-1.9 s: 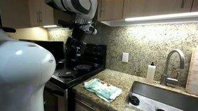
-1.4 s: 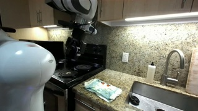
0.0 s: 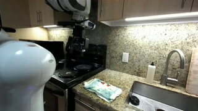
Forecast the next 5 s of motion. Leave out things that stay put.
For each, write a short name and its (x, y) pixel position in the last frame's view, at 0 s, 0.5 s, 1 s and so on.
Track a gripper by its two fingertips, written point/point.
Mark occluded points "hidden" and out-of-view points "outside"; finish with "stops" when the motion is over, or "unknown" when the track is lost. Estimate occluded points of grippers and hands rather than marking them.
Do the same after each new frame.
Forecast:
gripper: (81, 56)/(72, 53) (83, 56)/(73, 54) (85, 55)/(75, 54) (88, 60)/(79, 58) (88, 61)/(80, 59) (87, 59)/(80, 58) (102, 60)/(95, 60) (105, 66)/(97, 65) (103, 68)/(96, 67) (105, 78)/(98, 76) (108, 90)/(100, 86)

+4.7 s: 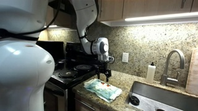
teal and white patterned towel: (103, 90) (102, 89) (102, 89) (101, 88) (101, 89) (101, 89) (101, 89) (101, 89) (101, 88) (100, 88) (100, 86)
gripper: (107, 82)/(99, 79) (108, 91)/(100, 88) (106, 92)/(102, 90) (104, 91)/(103, 90) (104, 89)/(101, 89) (105, 89)/(99, 89) (105, 90)/(97, 88) (102, 90)/(97, 89) (101, 89)/(99, 89) (101, 89)/(99, 89) (100, 87)/(99, 87)

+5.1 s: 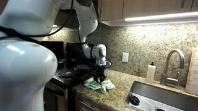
teal and white patterned towel: (100, 85) (100, 81) (103, 77) (105, 75) (106, 74) (105, 76) stops
gripper: (100, 86)/(99, 86) (101, 82)/(100, 81) (104, 78)/(103, 78) (106, 75)/(105, 75) (107, 73)/(106, 73) (106, 77)/(102, 76) (105, 79)/(100, 78) (105, 79)/(100, 78) (105, 80)/(99, 79) (105, 76)/(99, 76) (106, 75)/(101, 74)

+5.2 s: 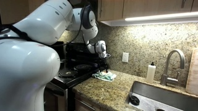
teal and white patterned towel: (104, 76) (104, 76) (104, 76) (104, 76) (104, 76) (104, 76) (105, 75) (105, 75) (106, 74) (109, 74) (111, 73)
gripper: (107, 73)/(101, 72) (108, 71)/(102, 70) (109, 74)/(103, 74) (109, 75)/(103, 74) (108, 77)/(103, 76) (108, 77)/(106, 76) (107, 77)/(106, 77) (107, 77)/(107, 77) (110, 74)/(109, 74) (111, 74)/(111, 74) (115, 72)/(115, 72)

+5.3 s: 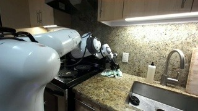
teal and white patterned towel: (112, 73) (116, 73) (120, 73) (119, 73) (117, 73) (118, 74) (120, 76) stops
gripper: (118, 72)/(117, 72) (122, 71)/(122, 71) (126, 71)/(126, 71) (119, 71)/(118, 71) (116, 73)/(116, 73) (121, 73)/(120, 73) (127, 75)/(126, 75) (126, 73)/(122, 74) (124, 70)/(117, 71) stops

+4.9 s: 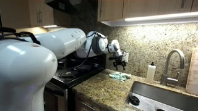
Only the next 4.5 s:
gripper: (124, 70)/(118, 70) (124, 71)/(118, 71) (125, 77)/(119, 77) (125, 79)/(122, 78) (124, 78)/(121, 78) (126, 78)/(119, 77) (125, 76)/(118, 76) (123, 75)/(117, 74) (122, 76)/(119, 76) (121, 76)/(121, 76)

